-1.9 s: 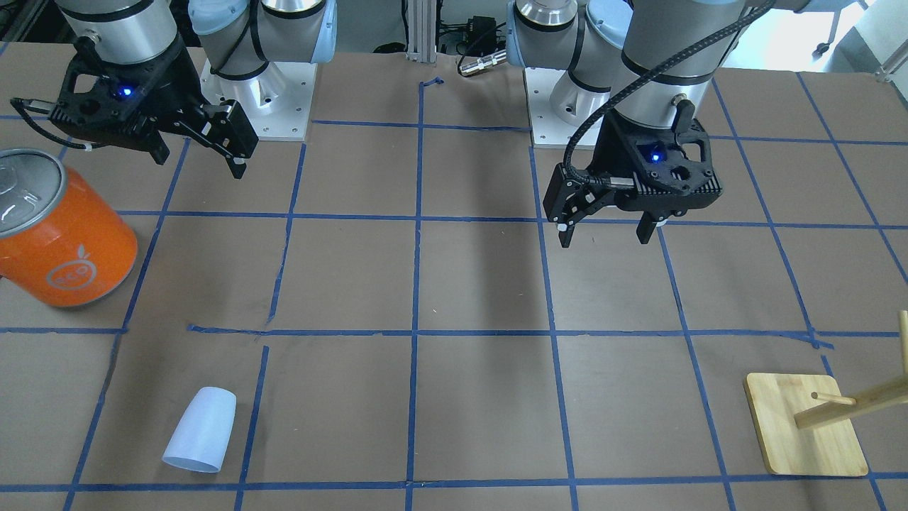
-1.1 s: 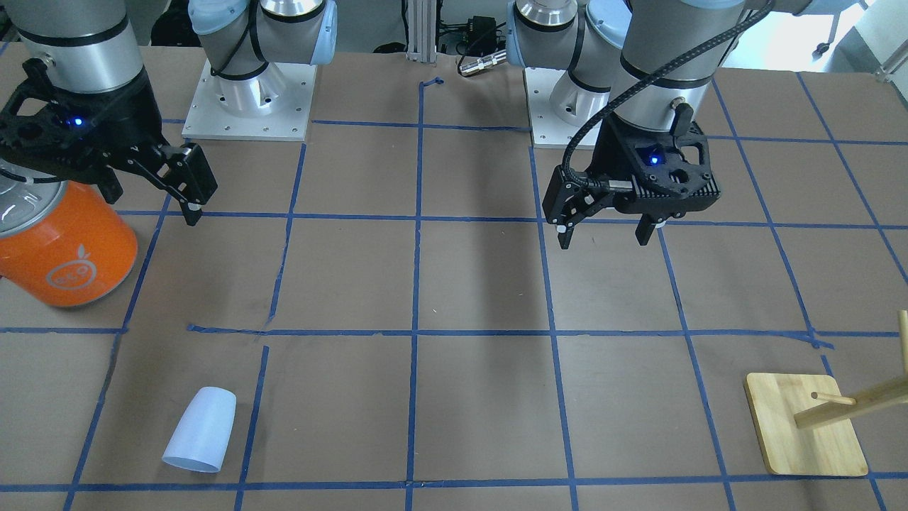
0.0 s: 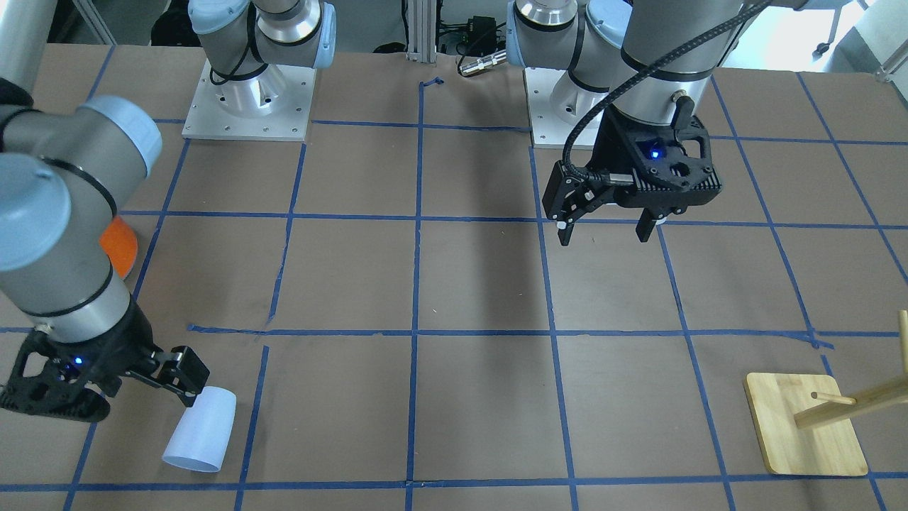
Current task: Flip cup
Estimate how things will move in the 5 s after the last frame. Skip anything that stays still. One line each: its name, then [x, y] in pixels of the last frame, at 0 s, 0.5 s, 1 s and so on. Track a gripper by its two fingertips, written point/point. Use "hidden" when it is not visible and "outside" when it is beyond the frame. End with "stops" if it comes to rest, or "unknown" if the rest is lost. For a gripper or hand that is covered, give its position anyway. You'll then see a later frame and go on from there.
pale blue cup: [201, 429] [201, 429] [201, 429] [201, 429] [201, 429] [236, 424] [277, 418] [318, 403] [358, 382] [394, 362] [404, 352]
robot's right gripper: [197, 417]/[127, 413] [212, 440]/[145, 445] [223, 449]/[159, 452] [227, 450]/[169, 450] [222, 448]/[180, 447] [213, 444]/[195, 443] [269, 429]/[251, 434] [353, 400]/[337, 409] [383, 383]/[370, 394] [416, 362]/[411, 377] [431, 348]/[432, 363]

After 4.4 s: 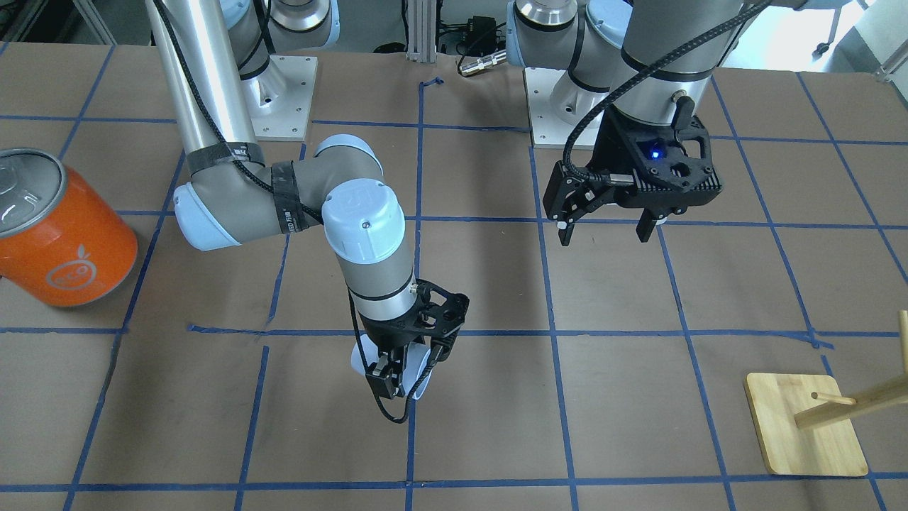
pale blue cup: [393, 363] [403, 354] [413, 344] [422, 334] [435, 333] [443, 333] stops
robot's left gripper: [636, 240]/[565, 242] [636, 240]/[566, 242] [636, 240]/[566, 242] [637, 240]/[566, 242] [637, 240]/[566, 242] [636, 240]/[566, 242] [636, 240]/[565, 242] [636, 240]/[565, 242] [637, 240]/[566, 243] [606, 262]/[541, 256] [544, 303]/[492, 295]
robot's right gripper: [413, 365]/[406, 380] [428, 350]/[430, 365] [437, 338]/[439, 352] [439, 327]/[441, 340] [454, 325]/[457, 338] [456, 324]/[459, 340] [451, 307]/[461, 352] [444, 307]/[452, 353] [380, 286]/[370, 341] [299, 248]/[252, 304] [262, 216]/[188, 256]

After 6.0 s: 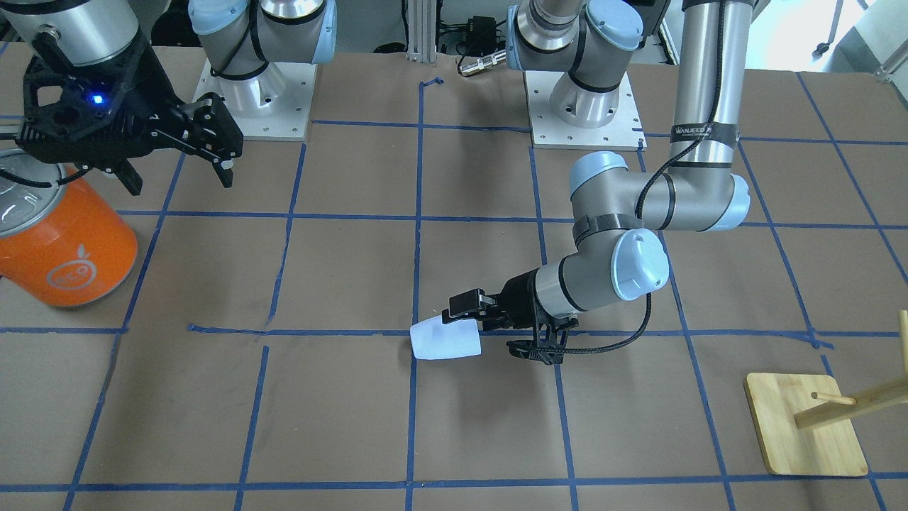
pale blue cup: [447, 335] [446, 338] [473, 360] [545, 406] [587, 408] [630, 409] [653, 410] stops
robot's left gripper: [480, 331]/[441, 322] [445, 331]/[428, 327] [445, 353]/[443, 353] [530, 400]/[526, 400] [616, 421]/[612, 420] [632, 415]/[628, 414] [630, 405]/[622, 403] [668, 403]/[608, 392] [667, 354]/[597, 340] [645, 277]/[575, 267] [650, 229]/[577, 222]
robot's right gripper: [227, 184]/[144, 191] [220, 188]/[140, 187] [212, 187]/[129, 186] [212, 188]/[129, 187] [214, 190]/[131, 189] [214, 191]/[132, 190] stops

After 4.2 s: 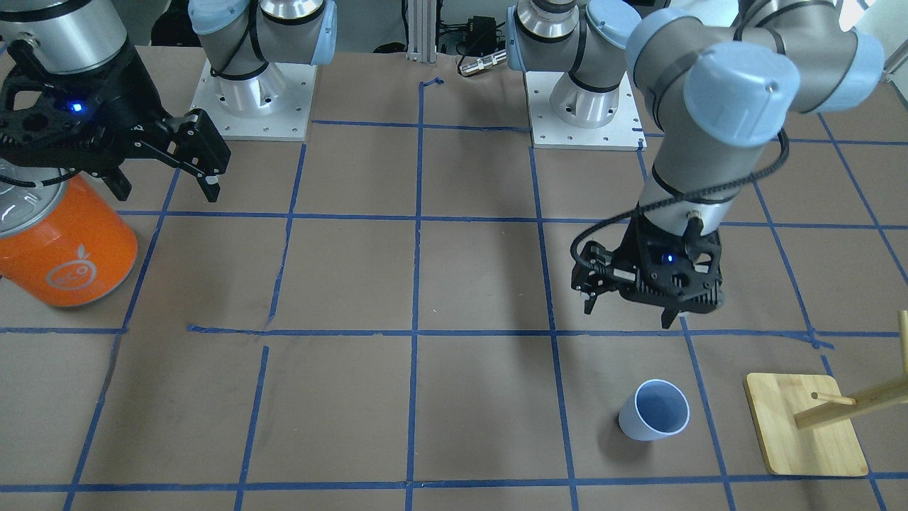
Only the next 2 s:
robot's left gripper: [660, 327]/[589, 314] [642, 264]/[572, 255] [654, 217]/[580, 210] [659, 202]/[584, 196] [656, 203]/[583, 201]

